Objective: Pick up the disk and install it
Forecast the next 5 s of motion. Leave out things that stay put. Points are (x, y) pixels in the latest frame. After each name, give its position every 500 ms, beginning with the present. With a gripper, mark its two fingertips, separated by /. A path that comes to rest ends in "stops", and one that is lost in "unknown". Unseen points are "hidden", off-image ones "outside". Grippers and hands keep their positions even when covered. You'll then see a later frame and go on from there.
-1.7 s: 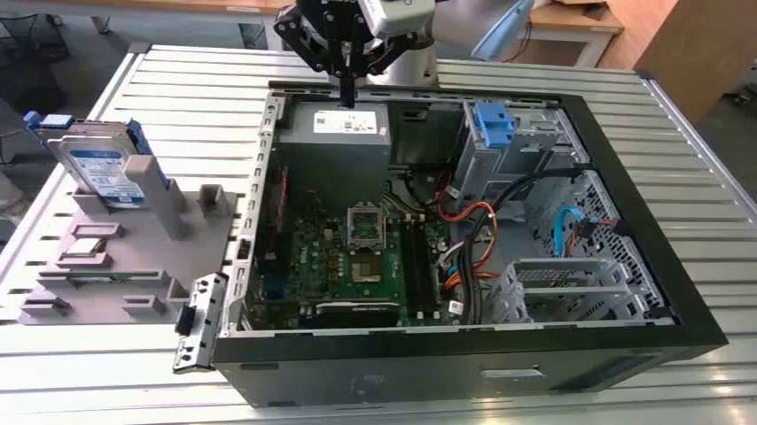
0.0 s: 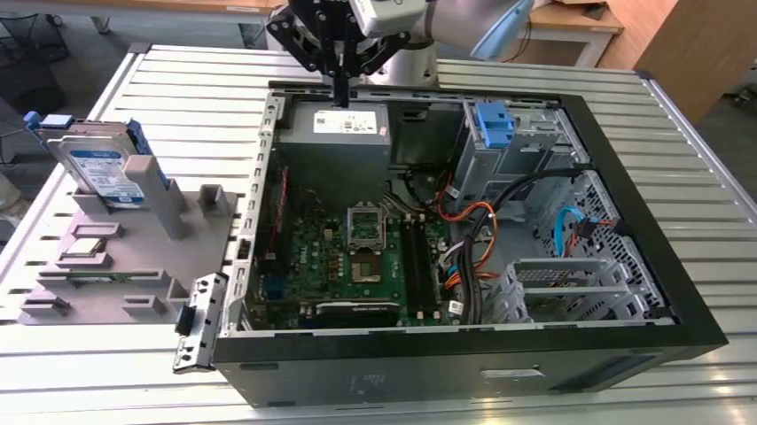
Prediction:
gripper: (345, 107)/(345, 107) (337, 107)/(337, 107) (330, 107)/(329, 107) (324, 107)/(324, 107) (319, 107)/(318, 106) (313, 106)/(313, 106) (311, 106)/(310, 106) (308, 106)/(307, 106) (302, 106)/(302, 106) stops

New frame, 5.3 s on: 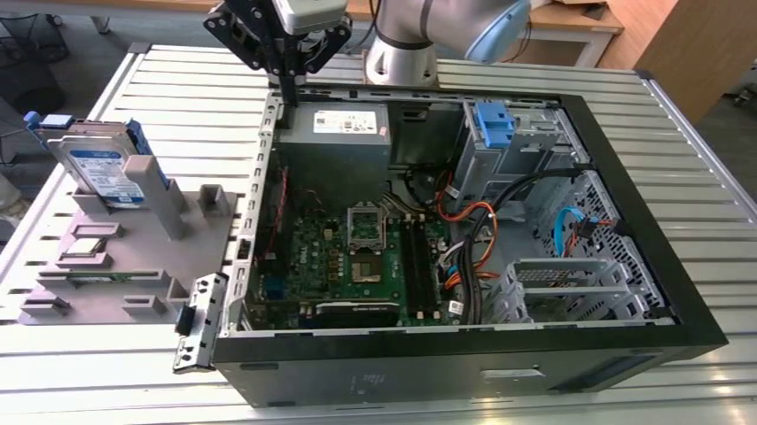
gripper: (296, 106)/(296, 106) (294, 106)/(293, 106) (283, 106)/(283, 106) (271, 106)/(270, 106) (258, 107)/(257, 106) (245, 106)/(244, 106) (234, 107)/(233, 107) (222, 107)/(221, 107) (209, 107)/(208, 107) (195, 107)/(194, 107) (192, 107)/(192, 107)

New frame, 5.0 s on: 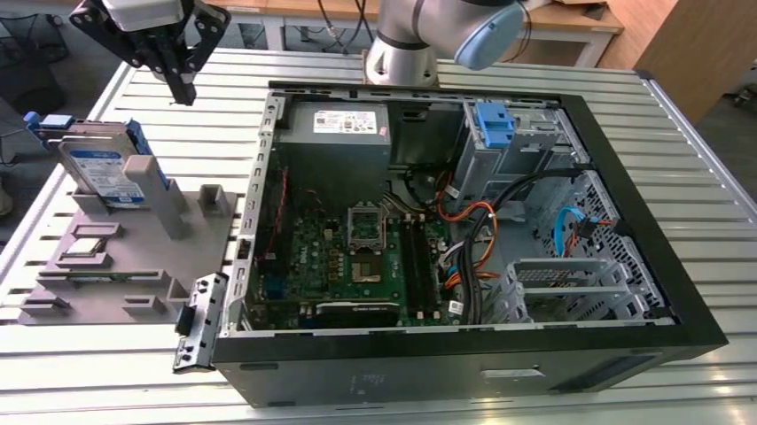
gripper: (192, 107)/(192, 107) (191, 107)/(191, 107) (186, 107)/(186, 107) (186, 107)/(185, 107) (183, 107)/(183, 107) (176, 108)/(175, 108) (165, 108)/(164, 108) (152, 109)/(151, 109) (140, 109)/(140, 109) (130, 111)/(129, 111) (122, 113)/(122, 113)

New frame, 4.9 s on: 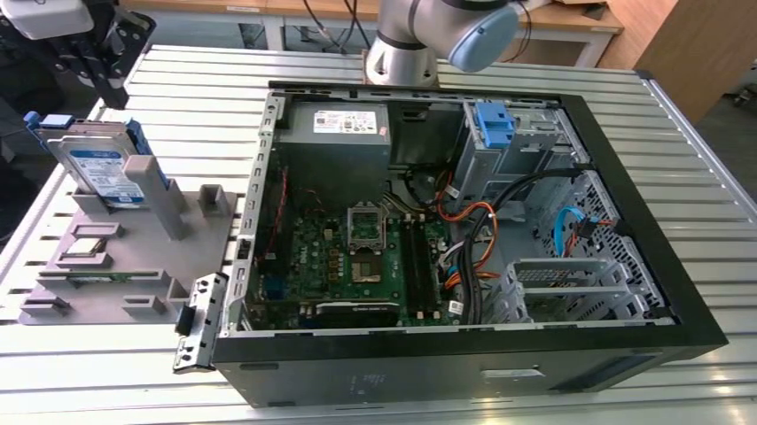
gripper: (124, 113)/(123, 113) (116, 114)/(115, 114) (110, 117)/(110, 117) (105, 118)/(105, 118) (99, 118)/(98, 118) (93, 117)/(92, 117) (87, 118)/(87, 118) (85, 119)/(84, 119) (81, 120)/(81, 120) stops

